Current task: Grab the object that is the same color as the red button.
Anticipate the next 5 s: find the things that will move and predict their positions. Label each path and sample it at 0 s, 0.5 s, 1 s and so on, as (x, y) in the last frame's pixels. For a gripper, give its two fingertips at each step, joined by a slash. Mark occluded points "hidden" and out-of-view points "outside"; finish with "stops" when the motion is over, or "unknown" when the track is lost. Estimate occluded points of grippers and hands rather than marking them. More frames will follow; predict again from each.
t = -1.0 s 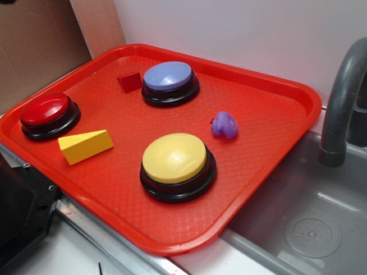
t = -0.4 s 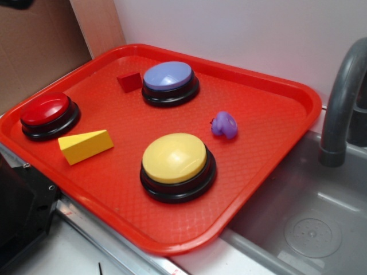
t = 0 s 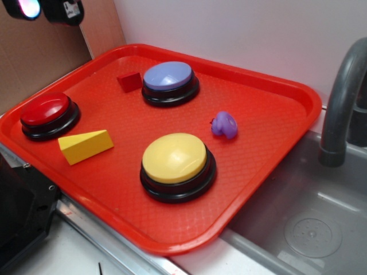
small red block: (130, 82) (130, 82) (130, 82) (130, 82) (130, 82) (130, 82) (130, 82) (130, 82) (130, 82) (130, 82) (114, 72)
robot's right gripper: (39, 20)/(75, 23) (40, 19)/(74, 23) (64, 34)/(106, 35) (77, 42)/(120, 33) (75, 50)/(117, 38) (78, 51)/(118, 37) (92, 72)/(127, 55) (105, 83)/(138, 66) (115, 87)/(148, 71) (123, 85)/(149, 73) (111, 76)/(137, 63)

